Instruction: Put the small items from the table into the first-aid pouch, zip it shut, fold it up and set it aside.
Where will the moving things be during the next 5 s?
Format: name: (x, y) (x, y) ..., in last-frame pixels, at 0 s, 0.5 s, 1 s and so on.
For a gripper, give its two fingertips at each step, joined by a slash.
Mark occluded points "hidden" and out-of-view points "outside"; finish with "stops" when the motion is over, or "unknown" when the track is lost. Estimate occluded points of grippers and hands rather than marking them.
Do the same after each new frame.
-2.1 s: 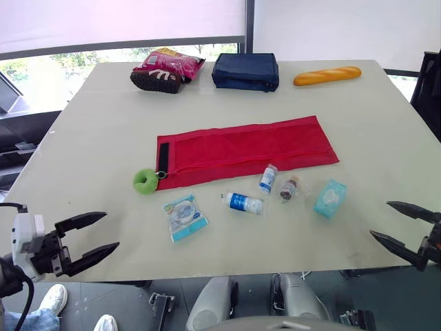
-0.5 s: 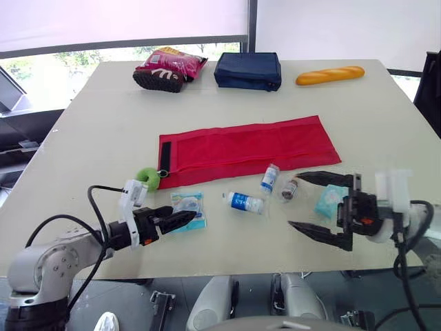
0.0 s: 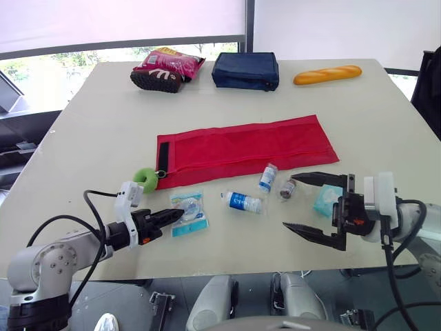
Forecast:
blue and clear flat packet: (188, 214) (200, 168) (222, 154) (244, 141) (258, 134) (261, 135) (262, 138) (265, 147) (266, 153) (264, 155) (249, 164)
left gripper: (183, 210)/(185, 212) (196, 167)/(197, 169) (218, 155)/(220, 157) (241, 142)/(242, 145) (255, 135)/(256, 138) (257, 135)/(257, 137) (258, 137)/(259, 140) (198, 146)/(210, 154) (165, 151)/(180, 164) (175, 153)/(183, 166) (191, 162)/(193, 165)
right gripper: (290, 177)/(283, 223) (283, 167)/(264, 199) (273, 152)/(262, 173) (264, 138)/(260, 148) (257, 132)/(258, 135) (255, 140)/(255, 143) (261, 140)/(262, 143) (267, 148)/(267, 151) (267, 154)/(268, 157) (264, 156)/(265, 158) (249, 164)/(250, 167)

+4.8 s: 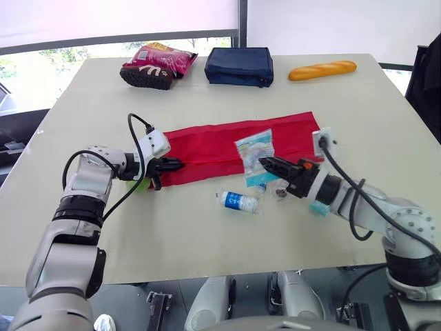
red first-aid pouch: (240, 149) (254, 146) (259, 145) (254, 145) (255, 139) (257, 128) (260, 132) (262, 136) stops
blue and clear flat packet: (258, 158) (235, 173) (224, 182) (224, 176) (222, 159) (224, 147) (222, 148) stops
large blue-labelled bandage roll: (241, 202) (239, 203) (238, 203) (235, 200) (231, 199) stops
left gripper: (182, 162)/(185, 165) (204, 161)/(206, 164) (219, 165)/(220, 167) (221, 170)/(222, 172) (225, 164)/(226, 166) (229, 154)/(231, 157) (227, 151)/(229, 153) (225, 149)/(226, 151) stops
right gripper: (258, 159)/(260, 161) (235, 172)/(236, 174) (223, 179)/(224, 181) (224, 171)/(226, 174) (227, 158)/(227, 161) (230, 148)/(230, 150) (228, 146)/(228, 149) (224, 147)/(225, 150) (225, 148)/(225, 151) (236, 155)/(237, 157) (229, 160)/(229, 162)

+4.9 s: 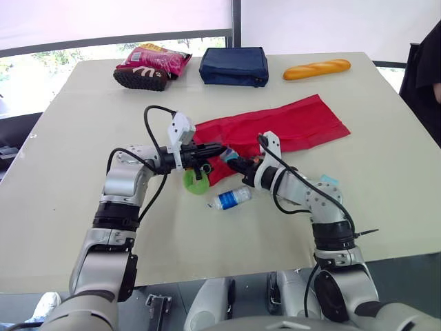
red first-aid pouch: (263, 134) (254, 139) (245, 144) (238, 148) (240, 147) (242, 146) (244, 144) (243, 146) (241, 146) (246, 148) (252, 150)
blue and clear flat packet: (222, 148) (208, 153) (193, 158) (180, 162) (181, 162) (182, 160) (184, 158) hidden hidden hidden (195, 165)
large blue-labelled bandage roll: (231, 199) (231, 199) (231, 199) (232, 198) (233, 196) (235, 196) (237, 195) (237, 195) (237, 195) (245, 183) (256, 168)
small blue-labelled bandage roll: hidden hidden (262, 171) (263, 171) (264, 171) (266, 170) (268, 170) (269, 172) (269, 172) (269, 174) (270, 176)
left gripper: (226, 146)/(227, 148) (211, 153)/(212, 156) (194, 160)/(196, 164) (195, 156)/(199, 170) (228, 142)/(233, 165) (232, 144)/(236, 158) (237, 146)/(239, 150) (233, 148)/(235, 151) (232, 149)/(234, 151) (236, 150)/(238, 152) (241, 151)/(243, 154)
right gripper: (227, 161)/(227, 163) (236, 152)/(237, 155) (251, 146)/(251, 149) (277, 151)/(277, 155) (295, 153)/(289, 161) (315, 157)/(301, 176) (335, 162)/(313, 191) (302, 168)/(285, 203) (256, 173)/(252, 208) (256, 172)/(254, 195) (267, 170)/(264, 179)

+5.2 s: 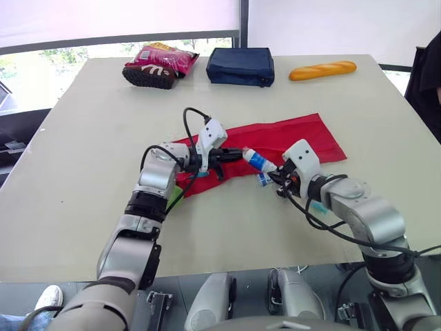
red first-aid pouch: (254, 150) (254, 150) (258, 151) (262, 154) (258, 155) (256, 157) (254, 158) (241, 157) (236, 160) stops
blue and clear flat packet: (195, 165) (195, 165) hidden (207, 171) (206, 173) (205, 174) (201, 174) (190, 173) (179, 176) (175, 177) hidden
large blue-labelled bandage roll: (260, 162) (261, 158) (265, 160) (262, 159) hidden hidden (247, 150) (238, 150) (231, 153) stops
left gripper: (243, 152)/(245, 154) (245, 150)/(246, 153) (251, 150)/(253, 153) (259, 154)/(260, 157) (257, 155)/(258, 158) (255, 156)/(256, 159) (252, 157)/(253, 159) (238, 159)/(240, 161) (229, 163)/(230, 166) stops
right gripper: (271, 169)/(268, 173) (271, 164)/(268, 168) (274, 164)/(271, 168) (267, 161)/(264, 165) (254, 155)/(252, 159) (247, 152)/(243, 159) (258, 152)/(243, 168) (279, 148)/(259, 173) (358, 177)/(337, 207) (361, 173)/(343, 207) (314, 161)/(306, 194)

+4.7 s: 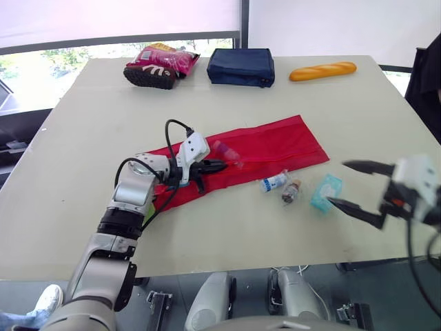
red first-aid pouch: (234, 161) (236, 160) (238, 160) (243, 162) (260, 172) (264, 175) (263, 176) (261, 179) (259, 181) (258, 183) (257, 184)
blue and clear flat packet: (175, 177) hidden hidden hidden (207, 192) (210, 195) (210, 197) (212, 201) (212, 205) (213, 210) (212, 214)
large blue-labelled bandage roll: (227, 154) (230, 152) (232, 151) (238, 154) (257, 163) (259, 165) (258, 165) (256, 170) (255, 171) (254, 169) (254, 167)
small blue-labelled bandage roll: (274, 182) (276, 182) (280, 185) (283, 187) (282, 178) (291, 175) (285, 177) hidden hidden hidden hidden
small brown bottle in plastic wrap: (291, 192) (293, 193) (297, 196) (301, 199) (299, 198) (297, 198) (295, 200) stops
left gripper: (226, 163)/(228, 166) (229, 162)/(231, 165) (231, 162)/(233, 165) (237, 166)/(239, 169) (259, 177)/(261, 180) (263, 178)/(264, 181) (266, 178)/(267, 180) (266, 179)/(268, 182) (265, 179)/(267, 182) stops
right gripper: (342, 163)/(326, 198) (295, 160)/(292, 191) (282, 169)/(283, 190) (290, 181)/(289, 190) (293, 178)/(291, 183) (300, 176)/(297, 182) (286, 176)/(283, 181) (274, 177)/(270, 181) (272, 176)/(269, 181) (265, 172)/(262, 178) (263, 170)/(257, 178)

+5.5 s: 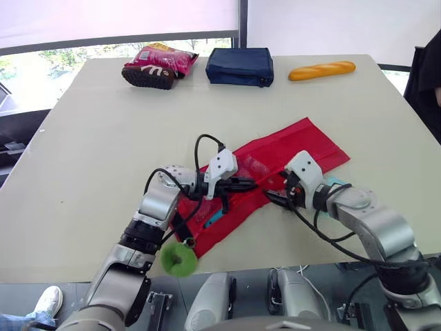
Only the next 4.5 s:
red first-aid pouch: (254, 180) (229, 179) (229, 175) (229, 172) (229, 170) (233, 169) (236, 169) (238, 169) (245, 172) (250, 174)
blue and clear flat packet: (205, 210) (166, 199) hidden hidden hidden hidden hidden (173, 184) (181, 187) (192, 196)
large blue-labelled bandage roll: (257, 167) (234, 169) (235, 167) (237, 165) (238, 163) (241, 162) (243, 161) (244, 161) (251, 162) (257, 161)
small blue-labelled bandage roll: (241, 171) (216, 169) (218, 165) (219, 162) (220, 159) (223, 158) (225, 157) (227, 158) (234, 159) (241, 162)
small brown bottle in plastic wrap: (291, 202) (294, 201) (295, 201) (296, 202) (297, 203) (297, 203) (297, 203) (291, 198) (280, 187) (279, 181)
left gripper: (256, 183)/(258, 186) (223, 185)/(224, 191) (225, 179)/(227, 185) (227, 174)/(229, 178) (230, 170)/(232, 173) (235, 168)/(237, 171) (239, 168)/(241, 171) (242, 169)/(244, 172) (252, 170)/(254, 173) (261, 176)/(263, 179)
right gripper: (280, 173)/(263, 191) (311, 160)/(292, 185) (335, 171)/(315, 199) (358, 181)/(337, 214) (378, 190)/(356, 226) (340, 184)/(330, 221) (309, 186)/(309, 217) (297, 192)/(296, 209) (288, 187)/(285, 195) (281, 180)/(279, 185)

